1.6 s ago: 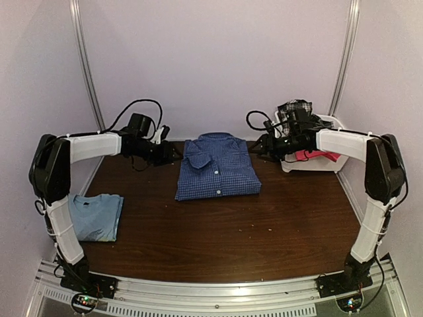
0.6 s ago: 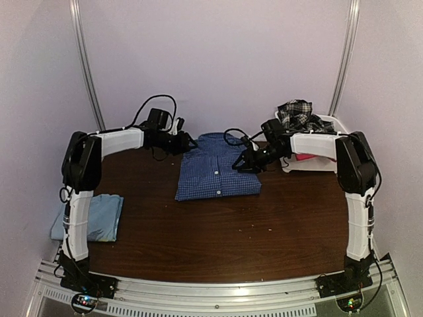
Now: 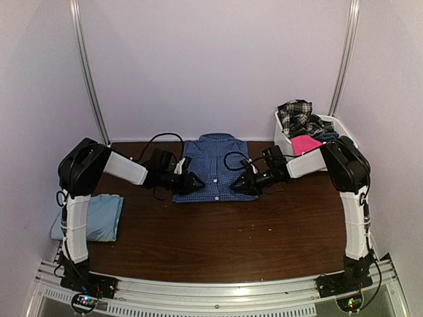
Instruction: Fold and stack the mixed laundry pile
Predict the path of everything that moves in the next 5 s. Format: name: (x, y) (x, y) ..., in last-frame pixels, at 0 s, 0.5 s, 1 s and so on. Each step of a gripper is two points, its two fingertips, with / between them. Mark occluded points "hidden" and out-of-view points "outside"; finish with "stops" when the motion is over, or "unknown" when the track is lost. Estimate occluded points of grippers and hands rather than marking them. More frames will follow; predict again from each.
blue checkered button-up shirt: (215, 170) (215, 181) (215, 188) (219, 200) (217, 200) (215, 199) (215, 199) (215, 199) (215, 199) (215, 199) (216, 209)
robot's left gripper: (197, 190)/(204, 187) (180, 202)/(189, 198) (201, 194)/(208, 190) (184, 211)/(193, 208) (191, 193)/(198, 189) (176, 187)/(184, 185) (163, 179)/(174, 177) (171, 201)/(182, 218) (192, 223)/(193, 244) (208, 224)/(208, 237) (208, 225)/(208, 226)
robot's right gripper: (231, 189)/(236, 193) (232, 197)/(239, 204) (218, 193)/(225, 202) (226, 196)/(232, 204) (223, 188)/(229, 195) (228, 191)/(235, 198) (195, 214)/(203, 222) (197, 209)/(202, 218) (206, 198)/(211, 200) (206, 203)/(211, 205) (209, 205)/(216, 208)

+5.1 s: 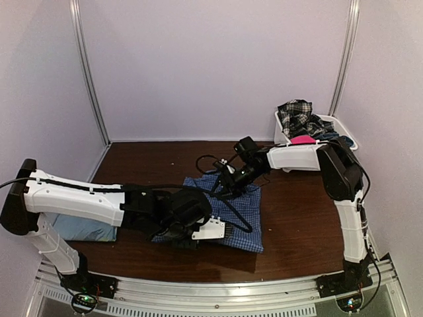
blue checkered button-up shirt: (216, 213) (212, 226) (209, 238) (209, 237) (209, 233) (210, 227) (210, 227) (210, 227) (210, 227) (208, 225) (205, 220)
robot's left gripper: (203, 230)/(203, 231) (199, 236)/(199, 237) (198, 224)/(197, 225) (199, 229)/(199, 230) (200, 210)/(200, 212) (206, 190)/(206, 197) (171, 175)/(177, 183) (164, 196)/(172, 199) (175, 197)/(181, 198) (174, 197)/(174, 197) (177, 197)/(177, 197)
robot's right gripper: (211, 195)/(218, 198) (203, 225)/(208, 225) (199, 255)/(203, 255) (201, 203)/(208, 204) (211, 204)/(218, 204) (211, 204)/(218, 204) (239, 154)/(247, 158) (248, 194)/(257, 197) (240, 205)/(246, 206) (240, 201)/(240, 201) (236, 205)/(236, 205)

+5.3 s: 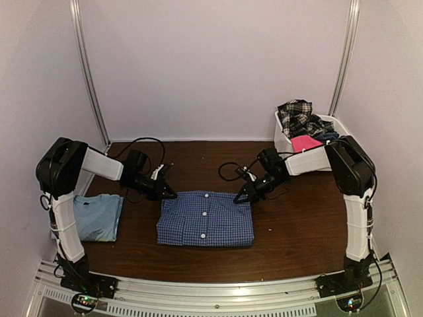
blue checkered button-up shirt: (206, 219) (207, 214) (207, 214) (209, 213) (214, 207) (220, 204) (229, 215) (240, 226) (241, 227) (220, 217) (219, 217)
robot's left gripper: (176, 196)/(176, 196) (178, 187)/(178, 187) (167, 176)/(178, 175) (149, 129)/(166, 130) (187, 188)/(200, 183) (165, 183)/(178, 177) (158, 197)/(170, 184) (149, 210)/(161, 200) (158, 208)/(169, 198) (158, 213)/(167, 203) (170, 220)/(177, 209)
robot's right gripper: (236, 202)/(236, 202) (240, 197)/(241, 197) (240, 177)/(254, 179) (247, 125)/(259, 130) (212, 188)/(223, 199) (219, 185)/(234, 184) (205, 206)/(222, 194) (238, 241)/(247, 227) (231, 224)/(254, 216) (209, 215)/(224, 201) (207, 212)/(224, 201)

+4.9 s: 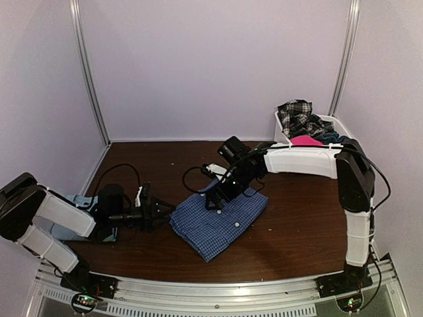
blue checkered button-up shirt: (219, 217) (219, 217) (217, 215) (216, 214) (214, 213) (214, 211) (213, 212) (213, 212) (214, 213) (215, 214) (210, 211)
robot's left gripper: (169, 219)/(175, 208) (176, 222)/(182, 210) (166, 203)/(169, 191) (147, 205)/(154, 196) (157, 224)/(164, 217) (169, 219)/(175, 211) (166, 213)/(173, 204) (160, 211)/(167, 201) (161, 184)/(171, 180) (185, 210)/(193, 208) (179, 183)/(186, 181)
robot's right gripper: (207, 210)/(223, 198) (211, 225)/(229, 214) (211, 224)/(230, 214) (209, 220)/(228, 213) (208, 219)/(226, 212) (205, 217)/(224, 211) (206, 218)/(225, 212) (206, 218)/(224, 212) (219, 206)/(237, 204) (239, 210)/(248, 215) (230, 212)/(237, 218)

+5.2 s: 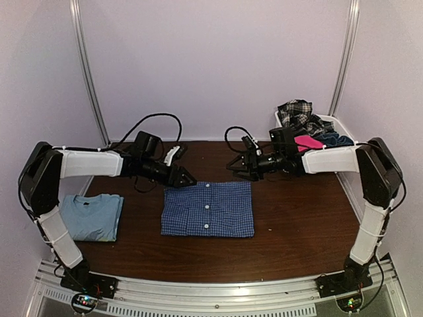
blue checkered button-up shirt: (208, 209) (212, 207) (213, 207) (213, 206) (214, 207) (215, 207) (215, 208) (217, 209) (241, 203) (290, 189) (280, 192)
robot's left gripper: (189, 183)/(196, 183) (181, 206)/(189, 207) (214, 194)/(220, 208) (243, 224)/(243, 237) (246, 226)/(246, 227) (249, 218)/(249, 218) (246, 219)/(246, 220) (241, 215)/(243, 225) (192, 164)/(206, 178) (173, 166)/(191, 177) (147, 168)/(168, 174)
robot's right gripper: (226, 168)/(232, 175) (229, 181)/(234, 187) (244, 154)/(251, 162) (261, 200)/(271, 211) (257, 200)/(269, 218) (248, 202)/(255, 218) (244, 196)/(246, 208) (245, 198)/(245, 198) (255, 180)/(256, 181) (309, 148)/(309, 148) (240, 180)/(240, 180)

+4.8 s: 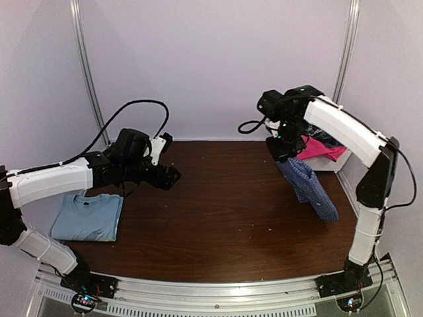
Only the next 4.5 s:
blue checkered button-up shirt: (307, 186) (247, 201) (235, 206) (218, 211) (205, 215) (205, 215) (206, 214) (206, 213) (211, 209) (212, 209)
robot's left gripper: (159, 166)/(179, 176) (130, 174)/(151, 175) (184, 184)/(195, 187) (184, 203)/(192, 204) (170, 201)/(180, 201) (172, 202)/(181, 202) (171, 200)/(182, 200) (158, 199)/(170, 196) (167, 205)/(176, 201) (175, 205)/(180, 202)
robot's right gripper: (281, 161)/(282, 161) (191, 190)/(203, 191) (236, 163)/(245, 167) (225, 222)/(233, 223) (252, 178)/(259, 184) (239, 188)/(245, 198) (243, 153)/(249, 161) (227, 203)/(236, 205) (235, 203)/(244, 202) (231, 206)/(240, 205)

